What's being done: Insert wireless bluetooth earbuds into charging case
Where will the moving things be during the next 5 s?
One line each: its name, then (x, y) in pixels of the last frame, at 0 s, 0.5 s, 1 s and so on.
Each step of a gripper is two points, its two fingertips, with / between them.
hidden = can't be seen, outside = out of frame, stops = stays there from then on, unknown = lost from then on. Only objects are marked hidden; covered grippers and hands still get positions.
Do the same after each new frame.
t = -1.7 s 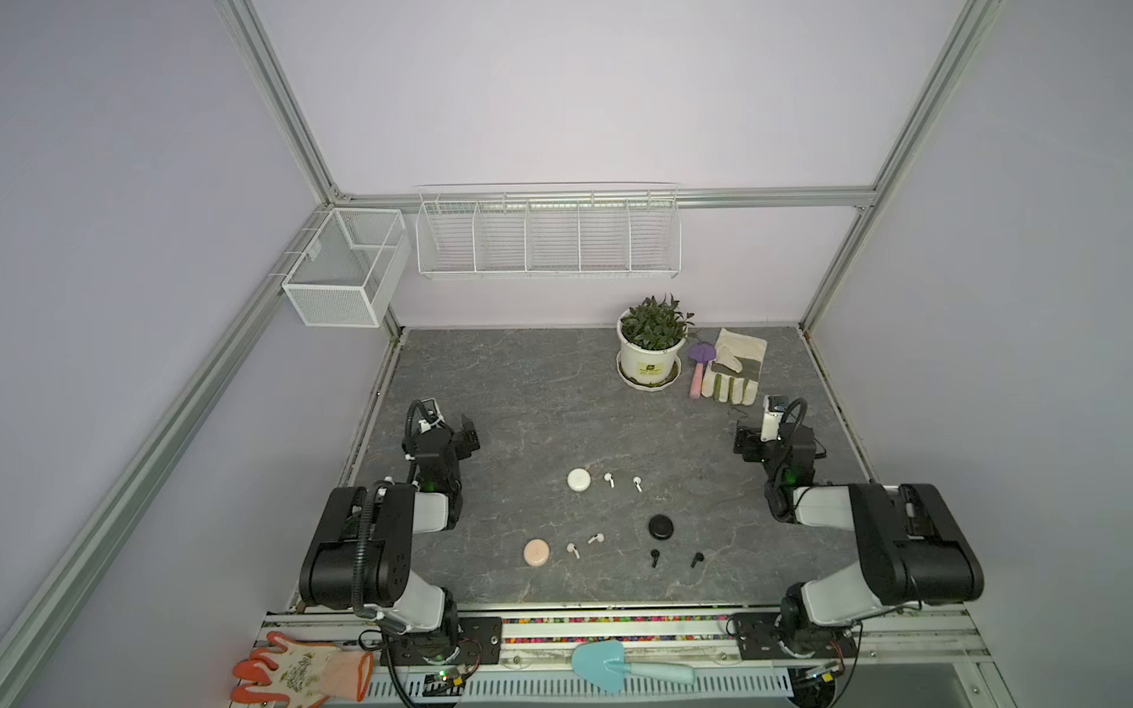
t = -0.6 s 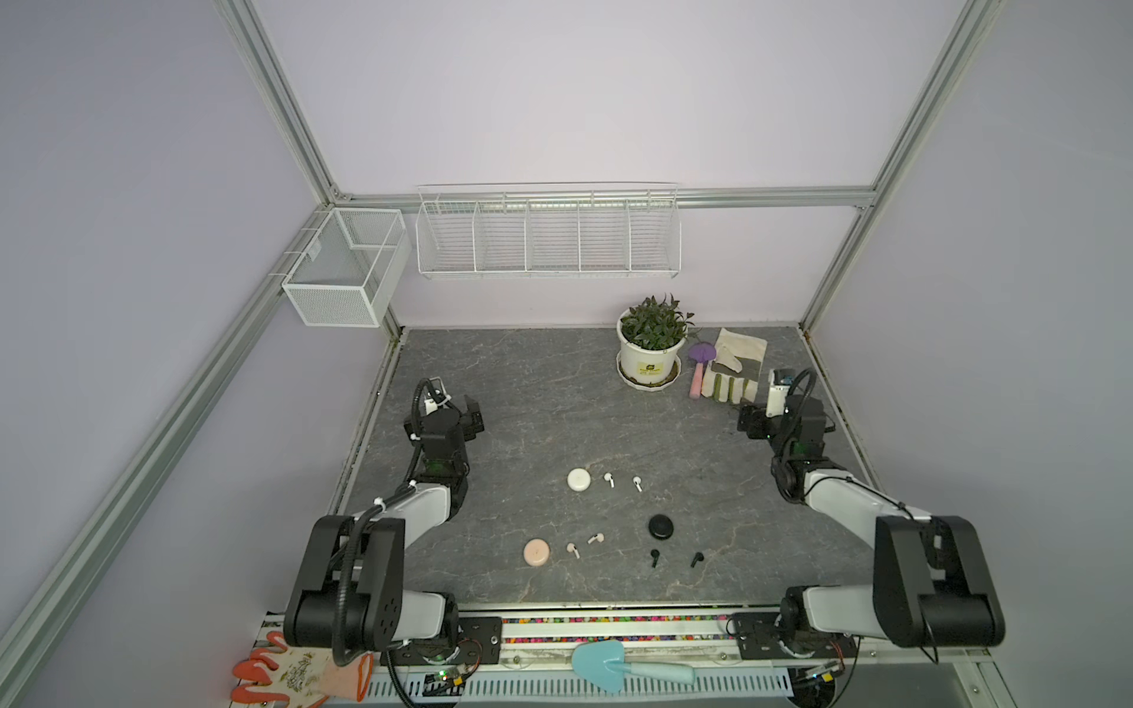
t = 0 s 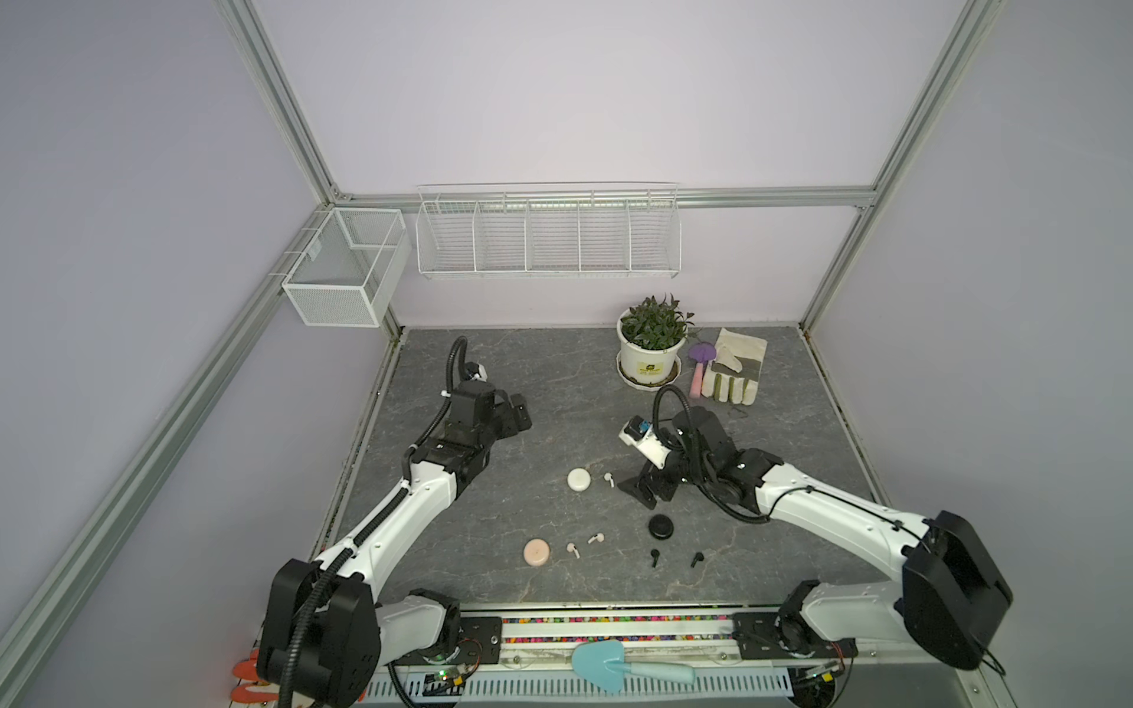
white round charging case: (579, 480) (579, 480) (579, 480) (579, 480) (579, 480) (579, 480) (578, 479) (579, 474) (583, 465) (587, 455) (585, 451)
robot's left gripper: (480, 413)/(523, 402) (511, 442)/(546, 430) (514, 452)/(543, 437) (517, 450)/(545, 435) (517, 452)/(545, 437) (516, 455)/(543, 439) (515, 453)/(542, 437) (514, 455)/(541, 440) (536, 468)/(557, 458) (567, 460)/(580, 454) (577, 461)/(585, 457)
robot's right gripper: (618, 487)/(639, 451) (593, 504)/(594, 463) (582, 498)/(581, 461) (580, 495)/(579, 462) (580, 493)/(579, 466) (577, 493)/(576, 468) (580, 493)/(579, 468) (578, 490)/(578, 470) (581, 469)/(585, 447) stops

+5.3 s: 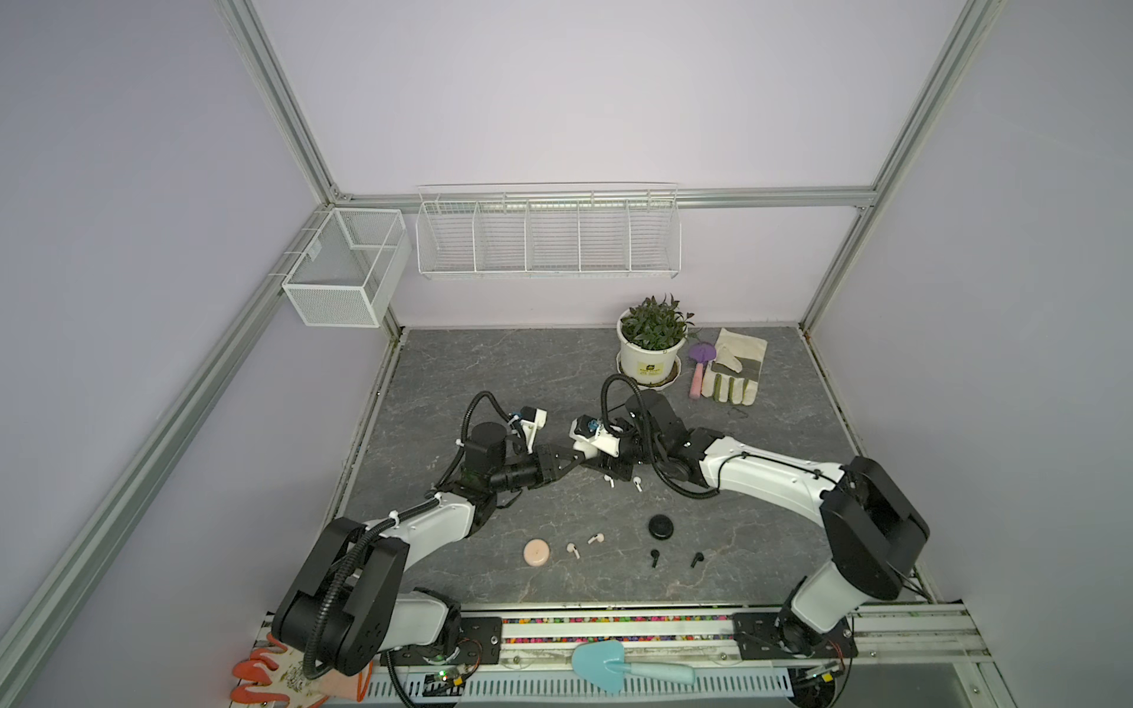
white round charging case: (584, 450) (584, 450) (583, 450) (585, 450) (586, 437) (596, 438) (607, 451) stops
robot's left gripper: (578, 460)/(584, 457) (578, 459)/(583, 456) (578, 456)/(582, 454) (575, 447)/(580, 446) (580, 445)/(586, 447) (589, 442)/(594, 448) (604, 454)/(608, 461) stops
robot's right gripper: (580, 463)/(585, 441) (579, 465)/(584, 442) (577, 466)/(582, 443) (585, 474)/(593, 434) (626, 486)/(635, 443) (631, 483)/(641, 440) (622, 475)/(631, 436) (615, 466)/(624, 430) (613, 459)/(622, 423) stops

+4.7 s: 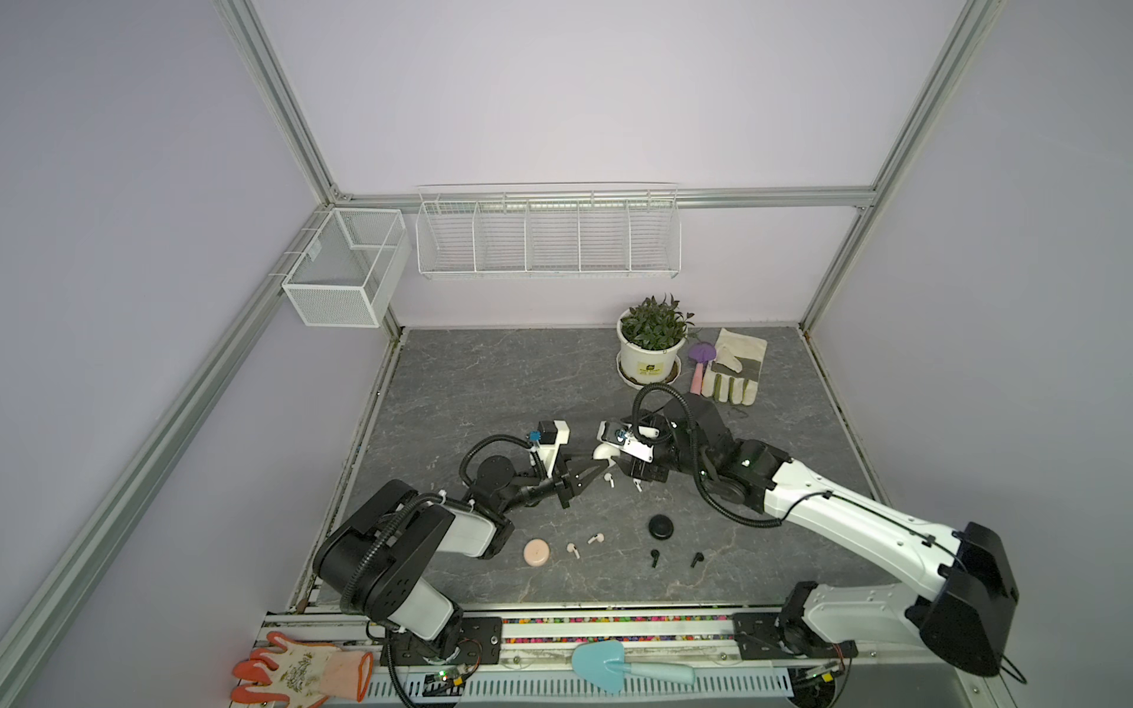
robot's left gripper: (603, 456)/(607, 463) (603, 457)/(607, 464) (604, 461)/(607, 468) (599, 454)/(602, 461) (590, 463)/(594, 471) stops
robot's right gripper: (614, 456)/(623, 421) (615, 452)/(625, 417) (614, 446)/(625, 411) (627, 444)/(649, 412) (614, 463)/(637, 451) (601, 473)/(620, 463) (601, 481)/(616, 472) stops

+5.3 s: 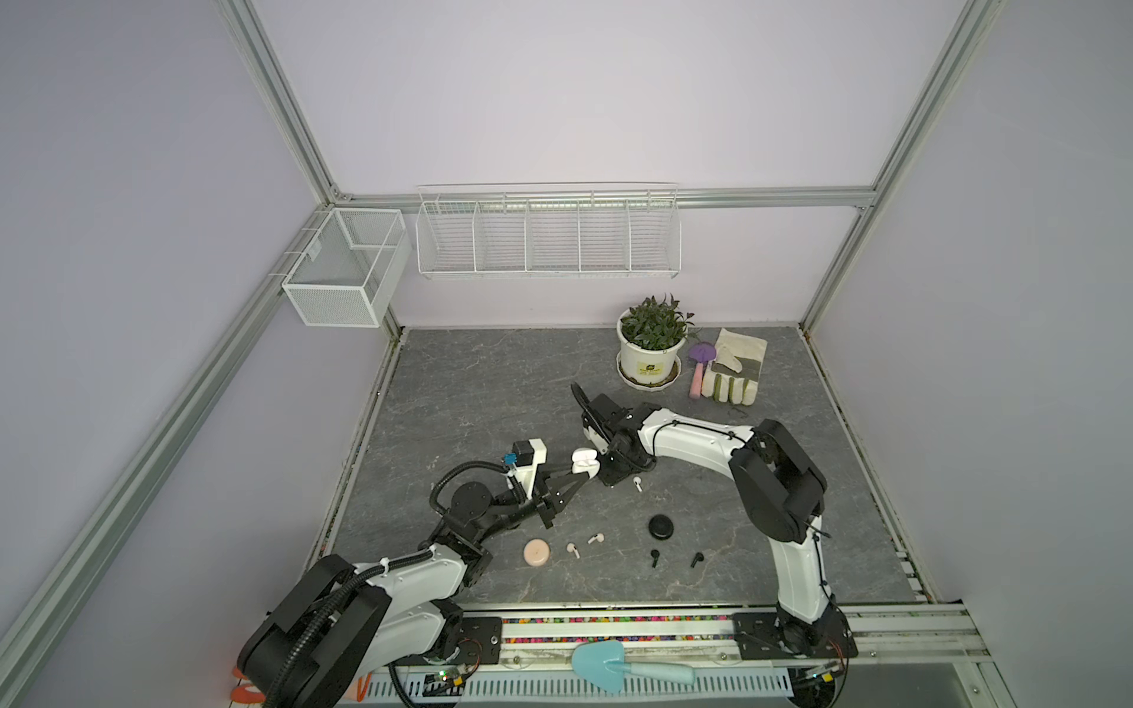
white round charging case: (586, 460) (586, 460) (586, 460) (586, 460) (586, 460) (586, 460) (586, 460) (586, 460) (594, 451) (601, 441) (607, 434)
robot's left gripper: (581, 467)/(586, 474) (581, 466)/(585, 473) (581, 466)/(586, 473) (581, 466)/(586, 473) (581, 466)/(586, 473) (581, 466)/(586, 473) (581, 466)/(586, 473) (581, 466)/(586, 473) (584, 459)/(588, 466) (597, 441)/(601, 448) (604, 439)/(608, 447)
robot's right gripper: (605, 479)/(613, 474) (607, 475)/(616, 470) (606, 481)/(623, 475) (602, 479)/(618, 475) (605, 480)/(618, 477) (605, 478)/(617, 474) (608, 477)/(616, 475) (612, 476)/(619, 474) (625, 453)/(633, 451) (648, 428)/(656, 425) (640, 419)/(648, 416)

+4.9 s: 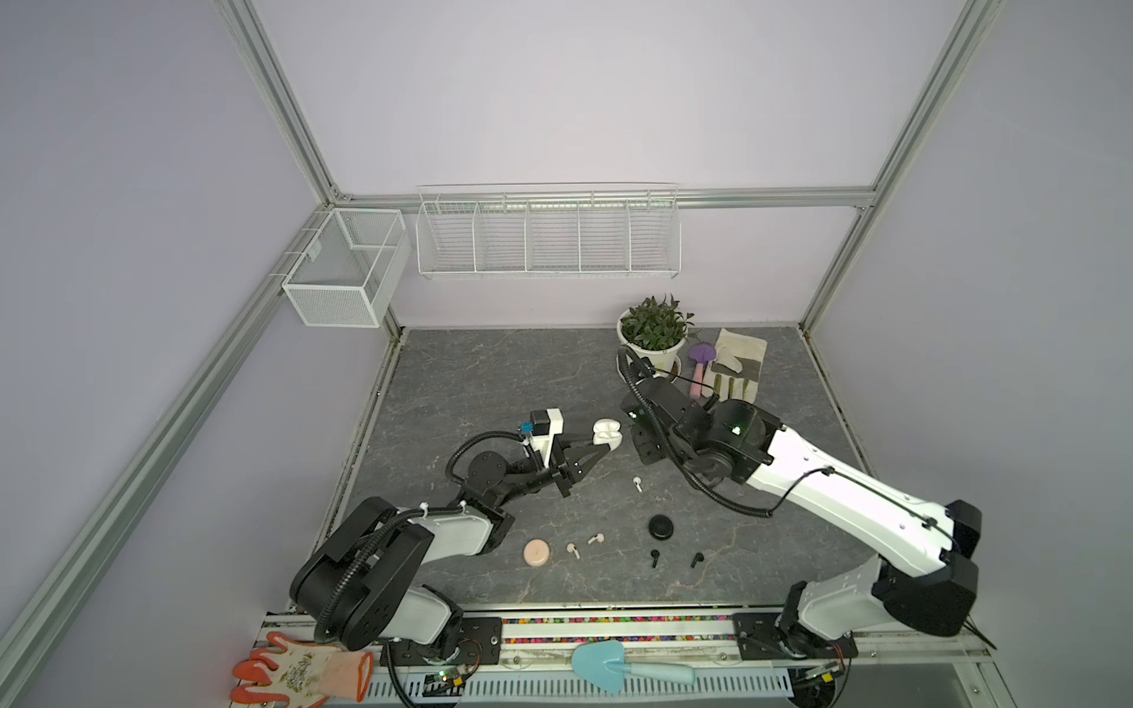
robot's right gripper: (646, 421)/(653, 418) (620, 414)/(627, 410) (607, 419)/(614, 415) (600, 422)/(607, 419) (598, 424)/(606, 420) (598, 424)/(606, 420) (597, 425)/(605, 421) (595, 425)/(603, 421) (593, 428)/(603, 422) (589, 431)/(604, 423) (588, 432)/(612, 418)

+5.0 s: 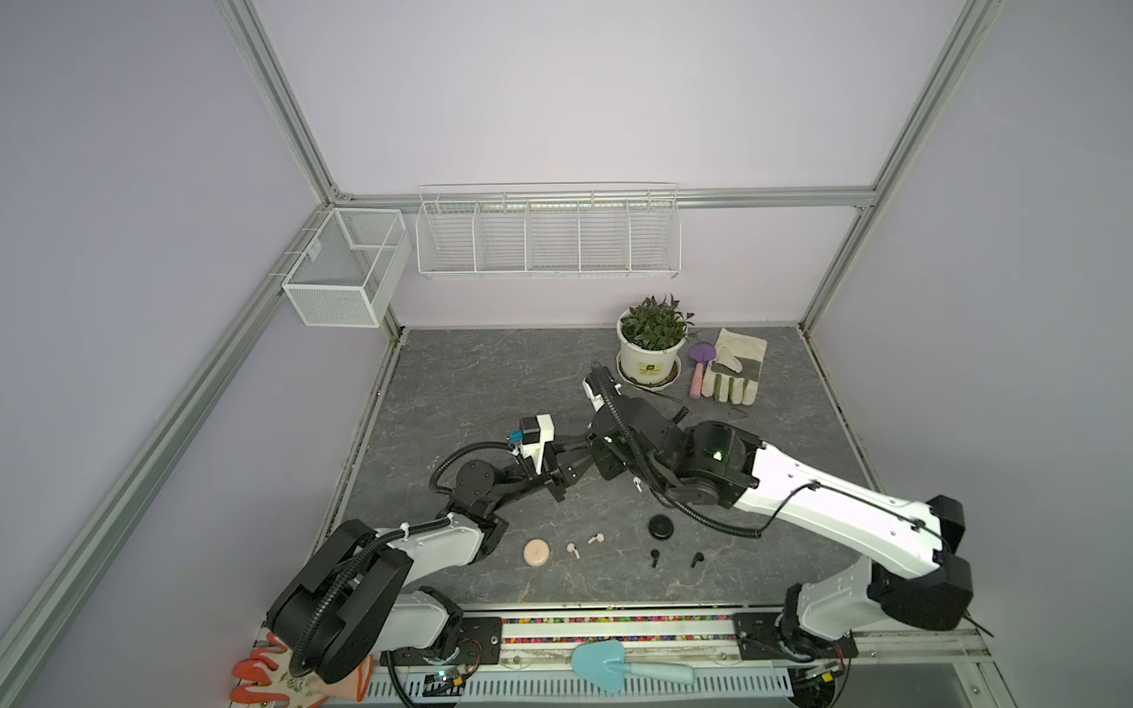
robot's right gripper: (588, 432)/(612, 418) (600, 425)/(625, 411) (596, 435)/(613, 423) (592, 437)/(606, 427) (594, 435)/(603, 428) (595, 434)/(604, 428) (598, 434)/(606, 429) (600, 436)/(609, 430) (596, 441)/(609, 431) (595, 446)/(608, 437) (589, 450)/(601, 441)

